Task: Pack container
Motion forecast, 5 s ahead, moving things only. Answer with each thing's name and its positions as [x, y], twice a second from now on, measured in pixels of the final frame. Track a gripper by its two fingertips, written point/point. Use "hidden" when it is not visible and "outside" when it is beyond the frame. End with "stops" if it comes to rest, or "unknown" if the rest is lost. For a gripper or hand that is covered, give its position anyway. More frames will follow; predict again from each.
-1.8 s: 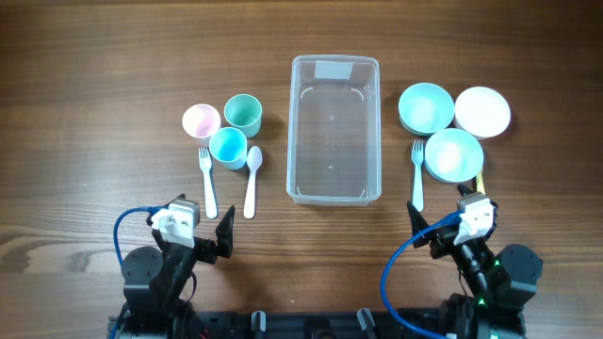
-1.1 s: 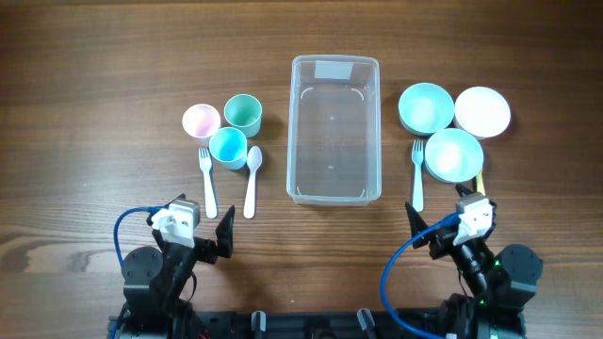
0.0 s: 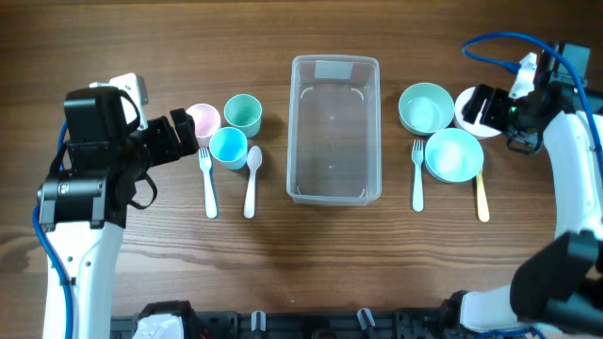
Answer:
blue bowl: [453, 155] [453, 155] [453, 155] [459, 127] [389, 96] [333, 86] [328, 99] stops
pink bowl: [482, 112] [482, 112] [482, 112] [488, 108] [489, 106] [489, 106] [489, 107] [488, 107] [489, 112] [421, 98] [327, 74]
robot's right gripper: [465, 110]/[509, 126] [464, 152]/[499, 166] [473, 166]/[485, 173] [496, 144]/[496, 144] [384, 91]/[384, 91] [356, 92]/[357, 92] [376, 41]/[409, 41] [511, 110]/[538, 130] [512, 129]/[513, 130] [472, 40]/[472, 41] [355, 76]/[355, 76]

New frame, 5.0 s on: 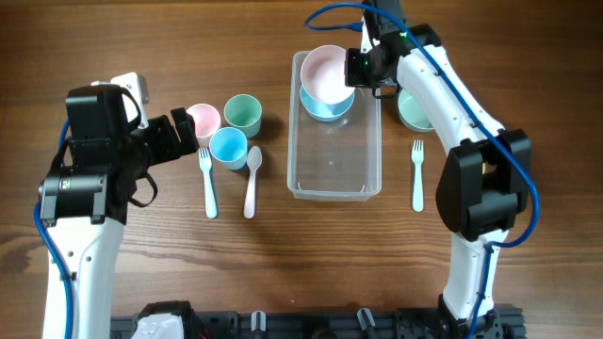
pink bowl: [327, 74] [326, 92] stops
green bowl: [425, 105] [425, 105] [425, 105] [425, 105] [383, 57] [343, 80] [327, 91] stops
green fork: [417, 175] [417, 175] [417, 175] [417, 175] [417, 177] [417, 177] [417, 177] [417, 177] [420, 179] hidden [341, 177]
robot's right gripper: [355, 76]/[355, 76] [347, 89]/[363, 89] [463, 86]/[481, 93] [443, 121]/[452, 124] [408, 57]/[408, 57] [346, 83]/[347, 83] [366, 62]/[398, 59] [415, 160]/[439, 166] [417, 171]/[424, 173] [421, 114]/[423, 114] [328, 162]/[328, 160]

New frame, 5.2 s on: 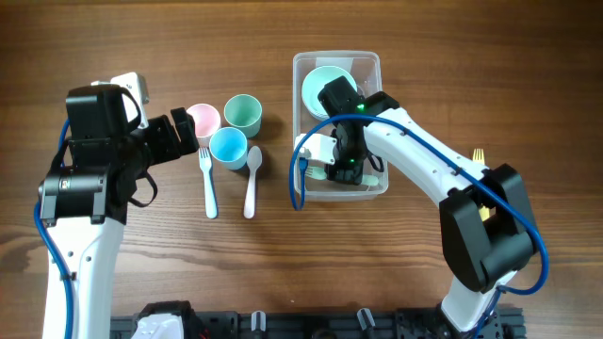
yellow fork: [481, 185] [481, 185] [481, 185] [437, 171] [394, 158] [356, 150] [344, 164] [339, 180] [338, 186] stops
robot's left gripper: [140, 133]/[191, 121] [140, 133]/[191, 121] [140, 133]/[191, 121] [140, 133]/[191, 121] [140, 133]/[191, 121] [140, 133]/[191, 121] [140, 133]/[191, 121] [140, 133]/[191, 121] [140, 133]/[191, 121] [148, 125]/[197, 115] [201, 159]/[235, 145]
robot's right gripper: [333, 178]/[333, 175] [366, 90]/[386, 81] [464, 161]/[491, 168] [469, 176]/[490, 182] [484, 171]/[486, 172] [335, 144]/[337, 142] [336, 169]/[336, 165] [334, 187]/[333, 176] [412, 63]/[456, 58] [529, 67]/[575, 97] [529, 67]/[575, 97]

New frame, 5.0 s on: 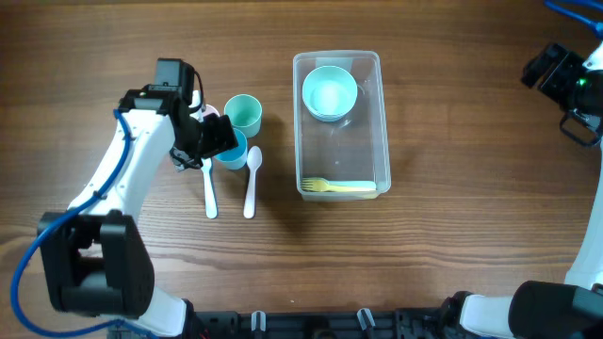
green fork: [339, 185] [339, 185] [339, 185] [338, 185] [334, 185] [329, 186] stops
yellow fork: [338, 186] [338, 186] [338, 186] [337, 187] [332, 188] [327, 189] stops
blue cup: [229, 148] [229, 148] [241, 137] [301, 99] [313, 111] [326, 123] [335, 133] stops
pink cup: [203, 124] [203, 124] [198, 125] hidden hidden hidden [198, 125] [198, 125] [198, 126] [199, 126] [253, 127]
robot's left gripper: [201, 159]/[235, 145] [204, 154]/[216, 150] [216, 150]/[216, 150] [307, 101]/[307, 101] [319, 125]/[319, 125] [321, 124]/[321, 124] [309, 110]/[339, 123] [233, 99]/[272, 98] [167, 141]/[197, 129] [185, 135]/[185, 135] [305, 96]/[305, 96]

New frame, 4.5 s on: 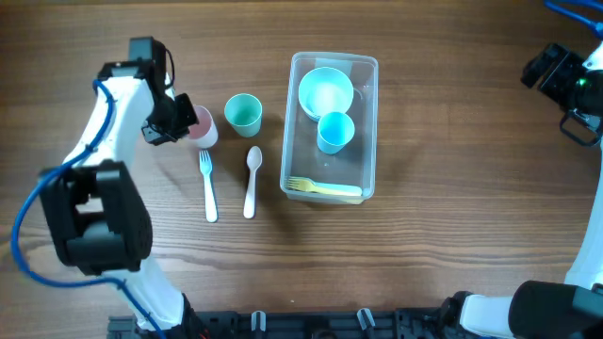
pink cup: [199, 126] [253, 127] [307, 128] [339, 128] stops
green cup: [243, 115] [243, 115] [243, 115] [243, 115] [243, 115] [245, 116] [293, 120] [341, 124] stops
light blue fork: [207, 186] hidden hidden [207, 186] [207, 186] [207, 186] [207, 186] [207, 186] [207, 186] [207, 186] [213, 169]
robot's left gripper: [185, 135]/[185, 135] [305, 96]/[305, 96] [320, 119]/[327, 122] [267, 85]/[298, 91] [212, 113]/[235, 107] [229, 117]/[229, 117] [319, 90]/[319, 90] [315, 113]/[332, 118] [222, 121]/[250, 122] [197, 179]/[219, 174] [208, 182]/[209, 182]

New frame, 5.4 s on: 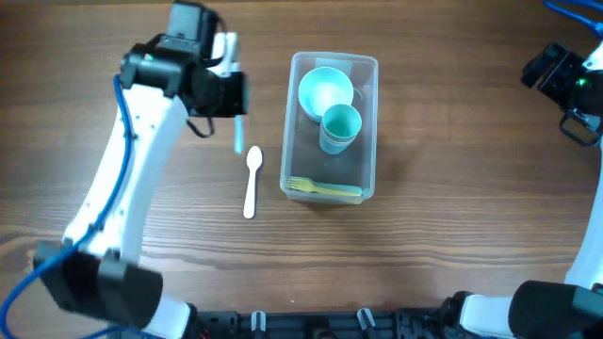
light blue fork: [237, 107] [323, 161] [326, 177] stops
pale pink spoon: [252, 182] [252, 182] [252, 182] [252, 182] [252, 182] [252, 182] [251, 158] hidden [327, 179] stops
robot's left gripper: [243, 102]/[243, 102] [336, 157]/[337, 157] [337, 160]/[338, 173] [210, 140]/[254, 145] [228, 165]/[262, 163] [237, 177]/[260, 178] [250, 152]/[252, 152] [336, 150]/[336, 151] [333, 131]/[345, 177] [136, 103]/[196, 96] [136, 103]/[196, 96]

